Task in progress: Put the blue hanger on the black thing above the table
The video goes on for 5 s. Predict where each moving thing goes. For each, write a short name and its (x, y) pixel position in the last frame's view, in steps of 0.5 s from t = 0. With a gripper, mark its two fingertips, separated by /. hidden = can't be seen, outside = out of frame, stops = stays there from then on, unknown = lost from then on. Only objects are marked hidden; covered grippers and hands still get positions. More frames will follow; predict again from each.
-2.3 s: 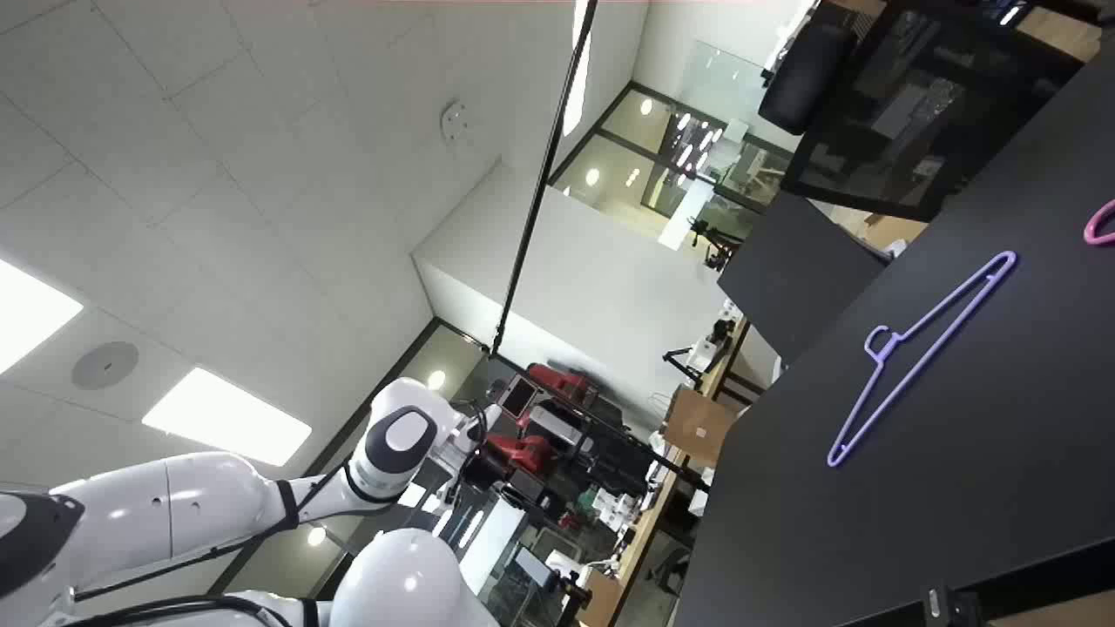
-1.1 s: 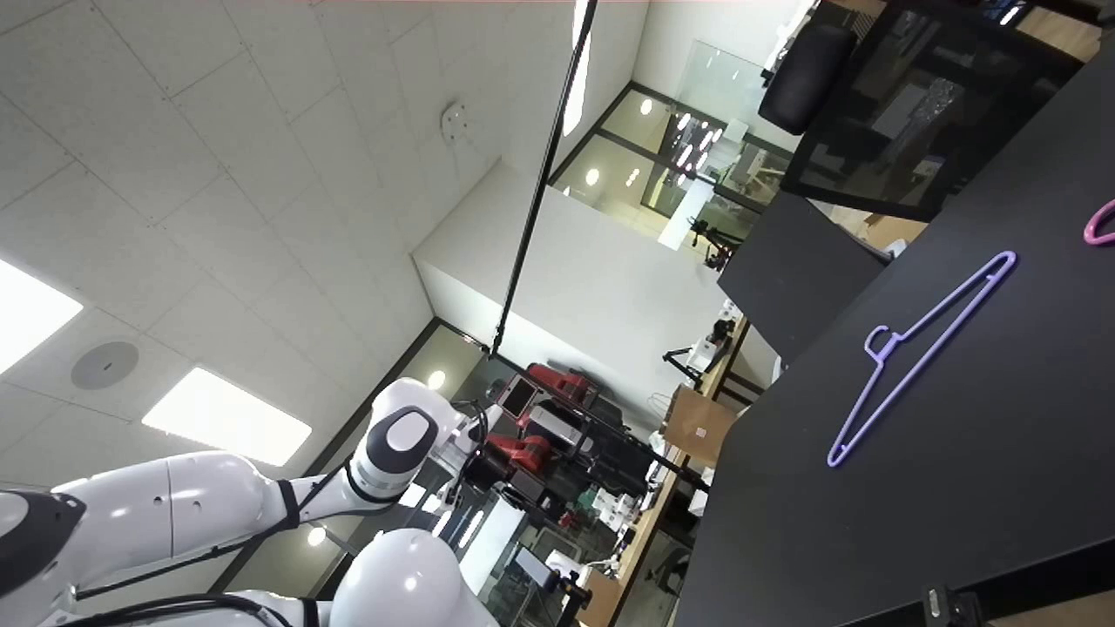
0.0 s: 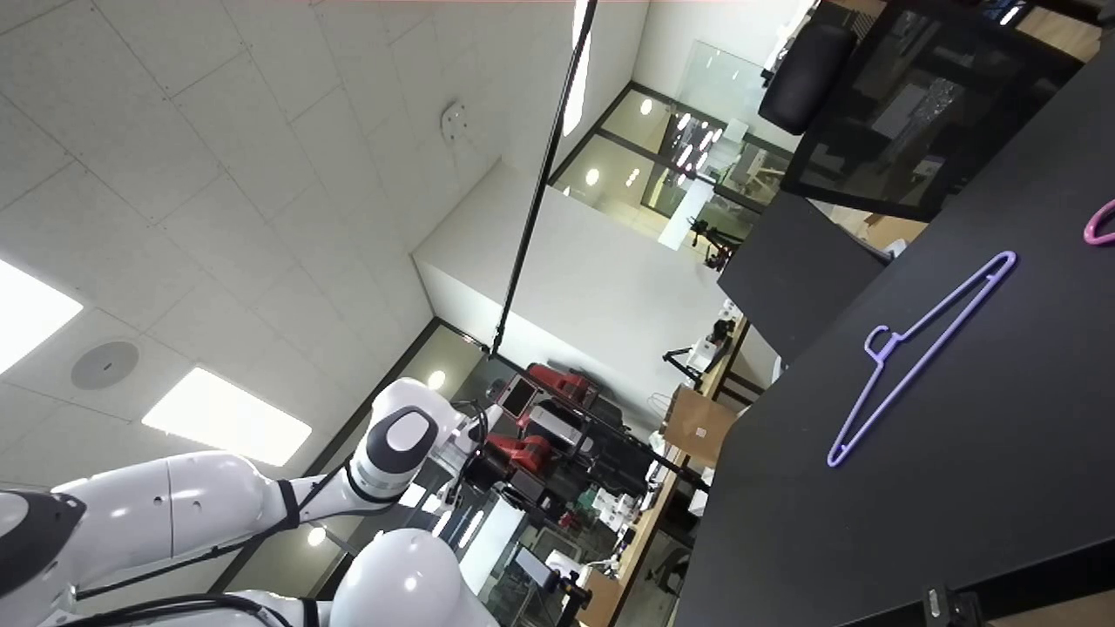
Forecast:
gripper: (559, 514)/(543, 516) (608, 464)/(591, 460) (720, 412)/(698, 405) (821, 380)/(796, 376) (843, 393)/(821, 383) (857, 400)/(846, 394) (856, 401)/(843, 394) (865, 406)/(847, 397) (858, 399)/(850, 395) (821, 385)/(821, 384) (722, 387)/(718, 386)

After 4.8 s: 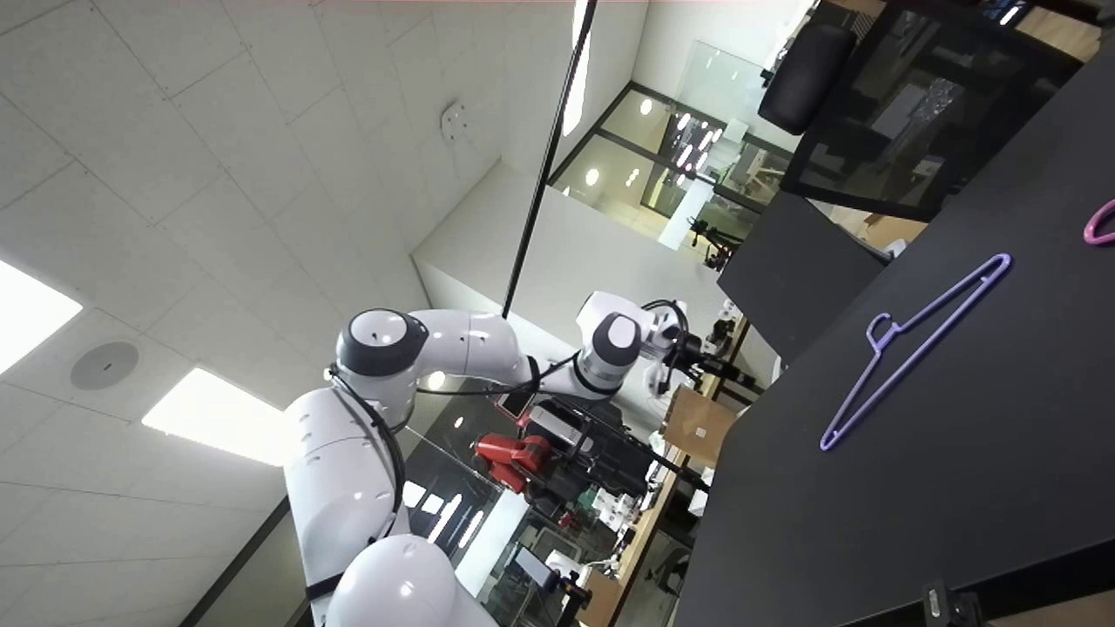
blue plastic hanger: (909, 345) (909, 345) (909, 345) (909, 345) (909, 345) (909, 345) (909, 345) (908, 345) (900, 347) (832, 350) (729, 354)
gripper: (754, 382)/(752, 382) (736, 395)/(726, 391) (807, 405)/(788, 396) (854, 387)/(830, 378) (862, 378)/(836, 371) (858, 381)/(833, 374) (861, 388)/(835, 382) (859, 394)/(845, 391) (847, 395)/(845, 394) (788, 384)/(786, 382) (677, 386)/(675, 385)

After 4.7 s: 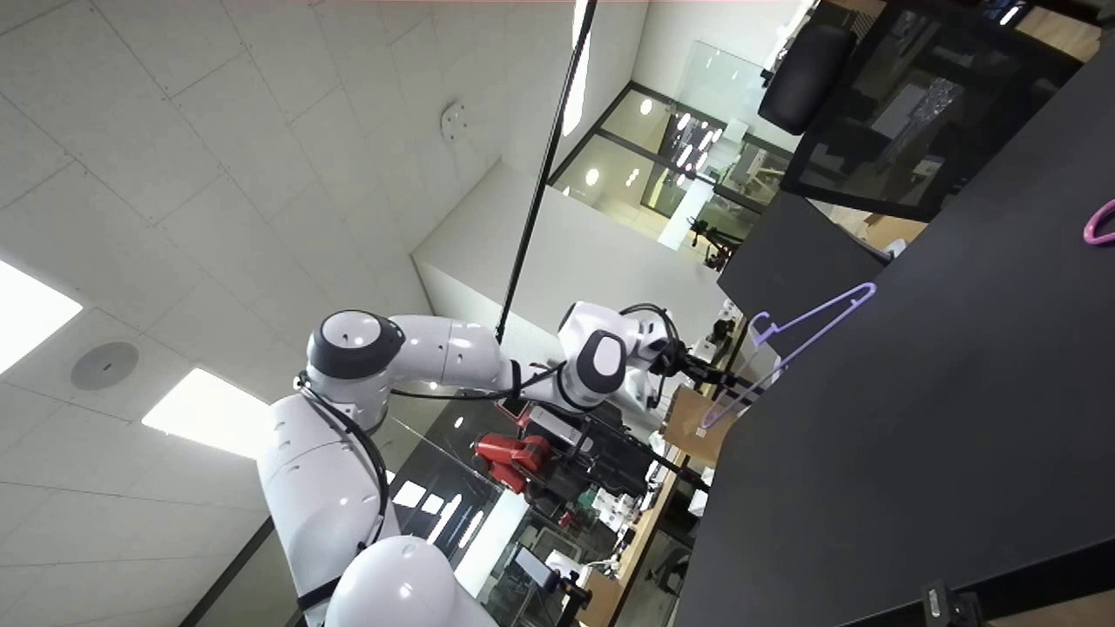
blue plastic hanger: (782, 352) (683, 356) (594, 355) (564, 329) (548, 310) (544, 297) (540, 284) (546, 268) (549, 258) (552, 248) (554, 241)
gripper: (734, 381)/(732, 380) (633, 392)/(631, 391) (558, 387)/(556, 386) (527, 357)/(525, 357) (514, 343)/(512, 343) (511, 335)/(508, 335) (506, 321)/(504, 321) (519, 304)/(516, 304) (520, 291)/(517, 291) (523, 281)/(520, 281) (522, 269)/(519, 269)

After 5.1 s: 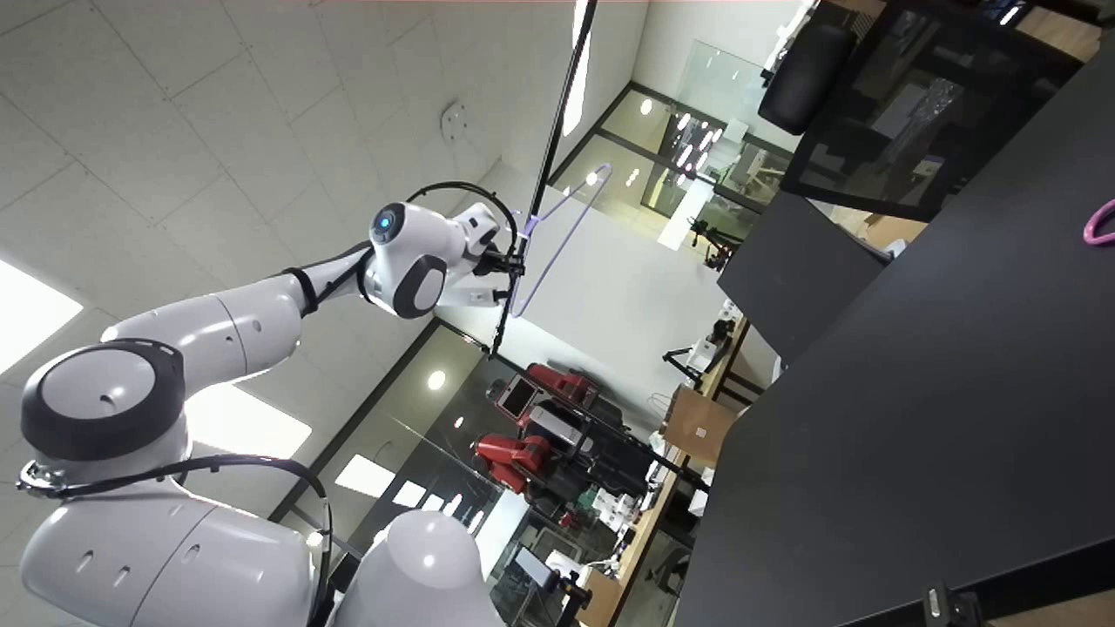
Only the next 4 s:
blue plastic hanger: (554, 239) (553, 237) (552, 235) (551, 233) (556, 219) (572, 206) (576, 196) (585, 203) (588, 206)
gripper: (523, 270)/(520, 270) (523, 270)/(520, 270) (524, 271)/(521, 271) (523, 267)/(520, 267) (531, 253)/(528, 253) (549, 241)/(545, 241) (554, 230)/(551, 231) (561, 227)/(552, 228) (559, 219)/(534, 225)

